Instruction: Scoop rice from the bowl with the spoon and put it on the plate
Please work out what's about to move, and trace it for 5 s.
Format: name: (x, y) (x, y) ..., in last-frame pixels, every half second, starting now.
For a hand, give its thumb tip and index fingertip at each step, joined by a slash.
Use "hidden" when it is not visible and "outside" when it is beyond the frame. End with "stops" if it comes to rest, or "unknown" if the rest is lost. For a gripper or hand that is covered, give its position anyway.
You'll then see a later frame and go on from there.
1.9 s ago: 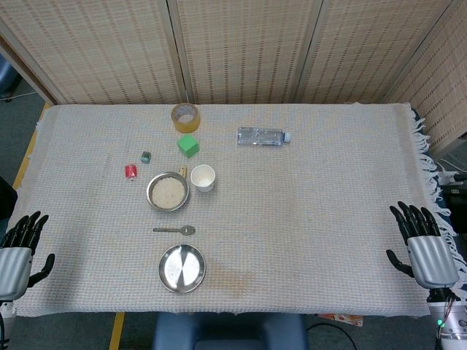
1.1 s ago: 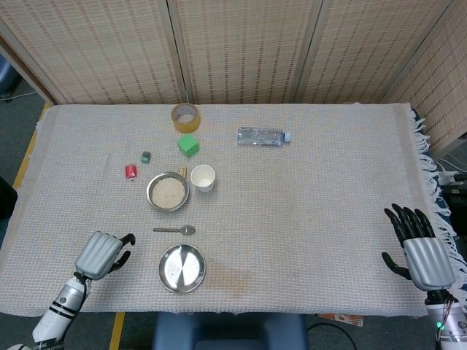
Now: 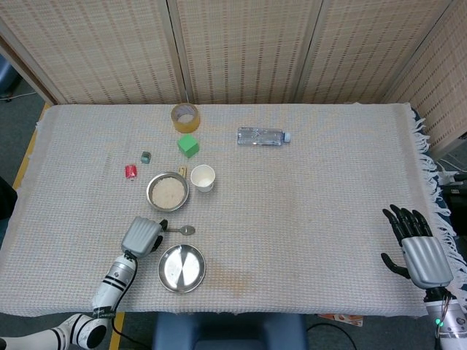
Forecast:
metal spoon: (174, 230) (174, 230) (174, 230) (173, 231) (170, 231) (158, 229) (136, 210) (133, 193) (144, 185) (150, 186) (154, 189)
left hand: (161, 236)/(165, 229) (163, 233)/(167, 224) (165, 233)/(169, 225) (166, 233)/(169, 225) (162, 232)/(166, 224) (150, 229)/(153, 220) (127, 209)/(130, 200) (125, 191)/(128, 182) (137, 182)/(141, 174) (143, 183)/(149, 176) (145, 186)/(153, 180)

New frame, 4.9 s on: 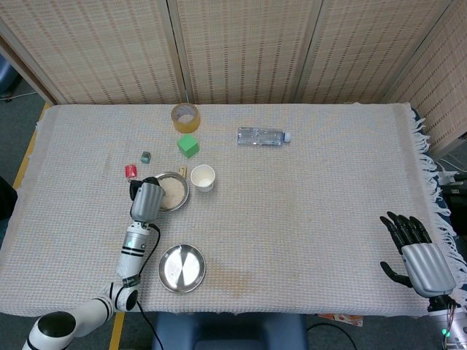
metal spoon: (153, 189) (155, 191) (156, 192) (155, 194) (155, 195) (154, 197) (152, 191) (153, 181) (171, 173) (179, 172) (187, 171)
left hand: (144, 186)/(153, 179) (147, 188)/(155, 182) (147, 189)/(155, 184) (146, 190)/(154, 184) (145, 191)/(153, 185) (145, 194)/(150, 184) (144, 189)/(148, 179) (144, 179)/(147, 168) (163, 171)/(168, 160) (172, 169)/(178, 159) (180, 168)/(186, 157)

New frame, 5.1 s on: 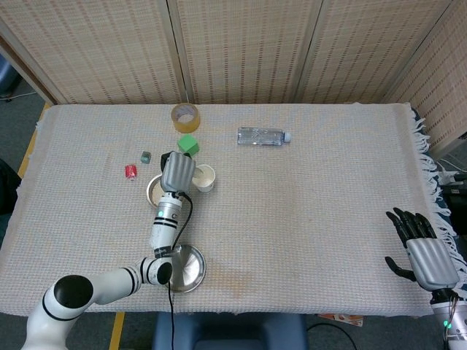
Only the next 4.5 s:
metal spoon: (188, 171) (190, 170) (189, 168) (181, 174) (167, 186) (163, 230) (177, 254) (180, 258) stops
left hand: (181, 167)/(188, 157) (185, 168)/(194, 161) (185, 166)/(195, 161) (175, 171)/(181, 162) (160, 184)/(163, 173) (155, 227)/(159, 216) (171, 250)/(176, 239) (176, 254)/(183, 238) (157, 256)/(165, 229) (128, 259)/(135, 222)
right hand: (387, 257)/(386, 212) (382, 263)/(381, 217) (380, 267)/(377, 222) (381, 265)/(378, 219) (379, 265)/(377, 219) (375, 269)/(372, 224) (376, 272)/(371, 226) (376, 271)/(371, 226) (375, 268)/(372, 223) (374, 265)/(372, 220)

